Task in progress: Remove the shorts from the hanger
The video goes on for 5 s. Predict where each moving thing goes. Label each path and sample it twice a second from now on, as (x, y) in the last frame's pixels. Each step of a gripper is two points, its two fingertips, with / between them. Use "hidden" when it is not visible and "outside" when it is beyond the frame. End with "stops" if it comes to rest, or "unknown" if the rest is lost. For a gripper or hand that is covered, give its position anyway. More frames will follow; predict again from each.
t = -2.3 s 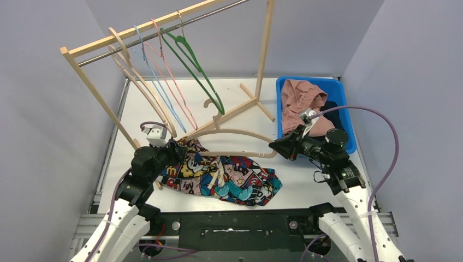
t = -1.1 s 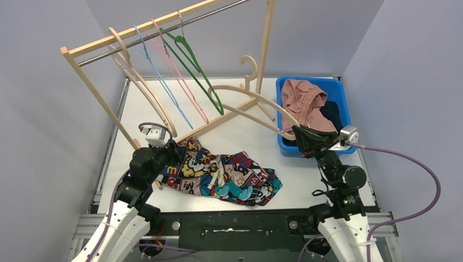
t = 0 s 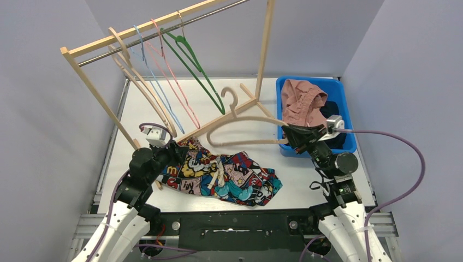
beige wooden hanger: (246, 126) (236, 136) (230, 141) (251, 105) (248, 74) (237, 70) (234, 104) (232, 141) (232, 144) stops
robot's left gripper: (179, 144)/(187, 146) (179, 145)/(188, 146) (179, 145)/(187, 146) (179, 145)/(187, 146) (179, 145)/(187, 146) (179, 145)/(188, 146) (180, 145)/(188, 146) (194, 146)/(202, 146) (215, 133)/(224, 135) (226, 127)/(228, 128) (226, 128)/(227, 128)
robot's right gripper: (285, 124)/(285, 124) (273, 147)/(273, 146) (269, 154)/(270, 154) (298, 131)/(299, 131) (297, 103)/(298, 103) (277, 88)/(278, 87) (282, 102)/(283, 101) (272, 147)/(272, 146) (271, 151)/(272, 150) (269, 155)/(270, 155) (264, 160)/(266, 159)

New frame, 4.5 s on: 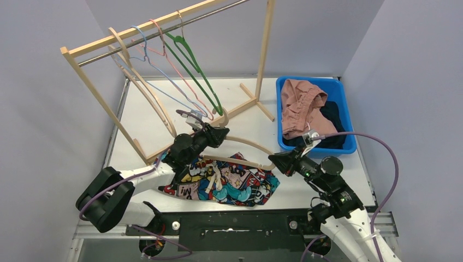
beige wooden hanger: (231, 146) (231, 146) (247, 124) (261, 100) (248, 75) (231, 58) (216, 55) (216, 55) stops
robot's left gripper: (226, 127)/(227, 128) (226, 128)/(227, 128) (222, 130)/(231, 134) (204, 140)/(214, 145) (185, 142)/(203, 149) (178, 148)/(196, 154) (177, 149)/(195, 154) (176, 148)/(195, 154) (174, 148)/(193, 152) (171, 147)/(190, 151) (169, 147)/(189, 150)
robot's right gripper: (269, 155)/(270, 155) (264, 160)/(265, 159) (277, 153)/(278, 153) (291, 135)/(292, 135) (279, 114)/(280, 114) (270, 87)/(270, 86) (242, 83)/(243, 83) (242, 101)/(258, 95) (241, 146)/(257, 135) (224, 166)/(237, 153) (232, 156)/(232, 156)

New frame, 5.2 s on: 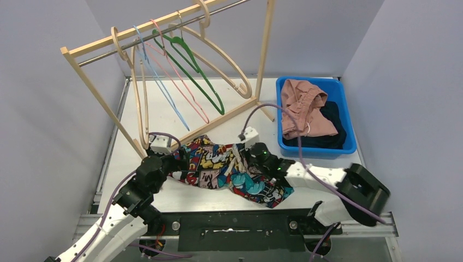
colourful comic-print shorts: (231, 170) (241, 162) (240, 162) (241, 160) (247, 158) (257, 153) (278, 128) (297, 119) (314, 123) stops
robot's right gripper: (246, 150)/(246, 150) (234, 159)/(235, 158) (239, 165)/(258, 158) (235, 162)/(254, 161) (250, 161)/(251, 161) (267, 141)/(268, 141) (288, 113)/(290, 114) (340, 77)/(343, 78) (307, 127)/(308, 128) (304, 116)/(316, 120) (303, 139)/(308, 141)

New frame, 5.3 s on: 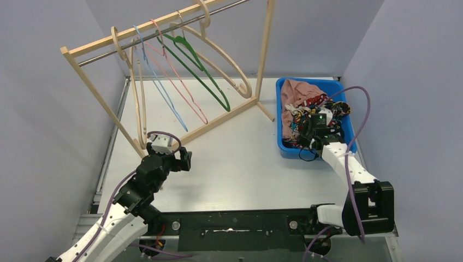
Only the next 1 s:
robot's left gripper: (170, 148)/(190, 151) (171, 148)/(190, 149) (153, 150)/(173, 144)
robot's right gripper: (302, 139)/(305, 141) (300, 123)/(315, 127) (301, 121)/(318, 123)

